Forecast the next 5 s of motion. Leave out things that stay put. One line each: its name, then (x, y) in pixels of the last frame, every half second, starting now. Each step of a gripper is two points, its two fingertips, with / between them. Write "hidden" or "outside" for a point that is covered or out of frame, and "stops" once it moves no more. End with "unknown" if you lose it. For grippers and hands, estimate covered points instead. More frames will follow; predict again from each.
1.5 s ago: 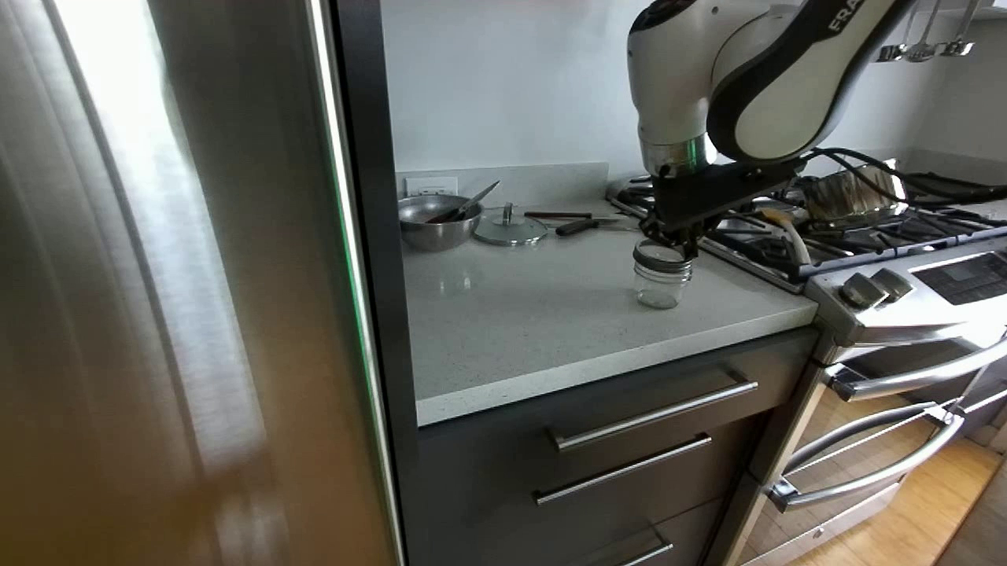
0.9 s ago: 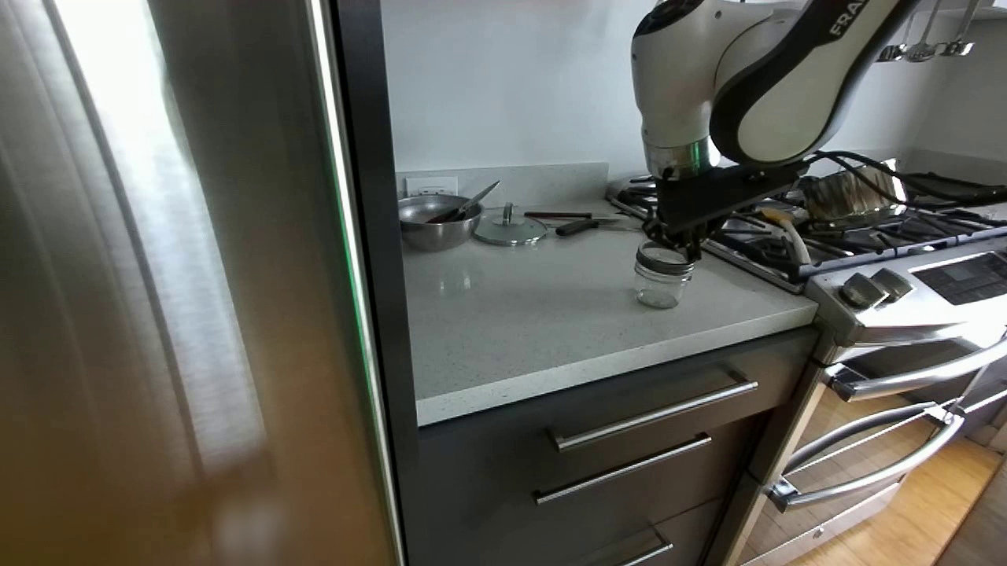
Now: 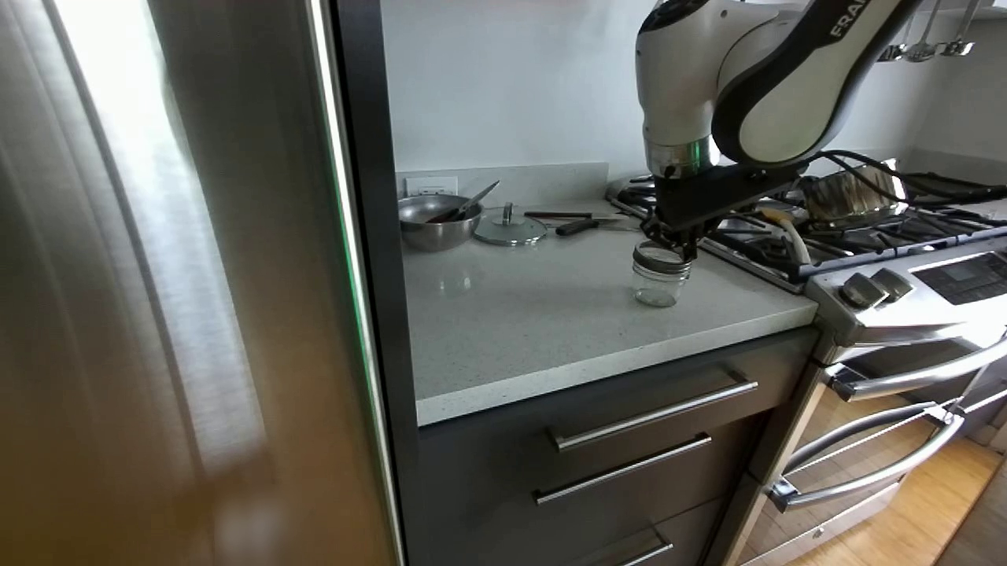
gripper: (688, 256)/(684, 258) (691, 255)/(681, 259) (706, 246)/(666, 262) (706, 242)/(654, 262) (701, 251)/(649, 268) (716, 262)/(661, 274) (727, 252)/(670, 261) (726, 259)/(668, 266) (725, 269)/(667, 274) stops

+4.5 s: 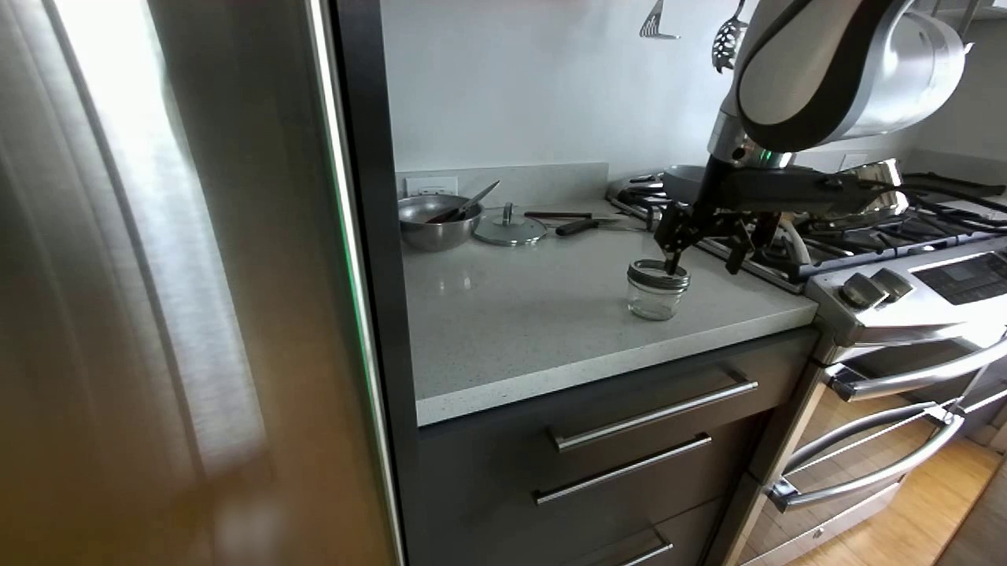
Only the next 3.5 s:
gripper: (726, 272)/(669, 273) (724, 268)/(668, 270) (724, 271)/(669, 274) (725, 273)/(671, 277) (723, 275)/(670, 280) (719, 275)/(667, 280) (719, 270)/(666, 275) (716, 251)/(664, 255)

